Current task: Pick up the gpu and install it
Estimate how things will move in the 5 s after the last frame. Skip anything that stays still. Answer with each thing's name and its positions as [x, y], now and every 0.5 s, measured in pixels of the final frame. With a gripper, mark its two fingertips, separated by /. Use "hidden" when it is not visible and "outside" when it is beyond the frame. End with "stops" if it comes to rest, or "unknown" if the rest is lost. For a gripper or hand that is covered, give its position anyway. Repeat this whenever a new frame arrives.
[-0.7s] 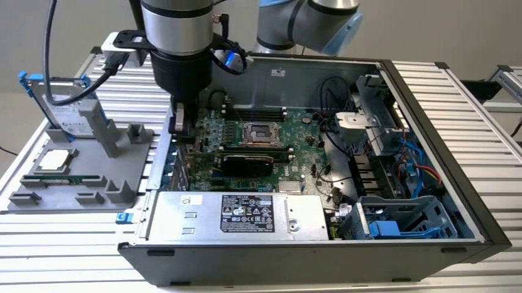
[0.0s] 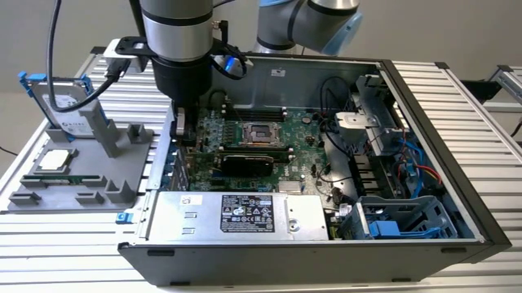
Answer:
gripper: [189, 145]/[189, 145] [191, 144]/[191, 144] [195, 144]/[195, 144] [202, 144]/[202, 144] [211, 144]/[211, 144] [220, 145]/[220, 145] [228, 145]/[228, 145] [234, 145]/[234, 145] [241, 145]/[241, 145] [247, 145]/[247, 145] [253, 145]/[253, 145]

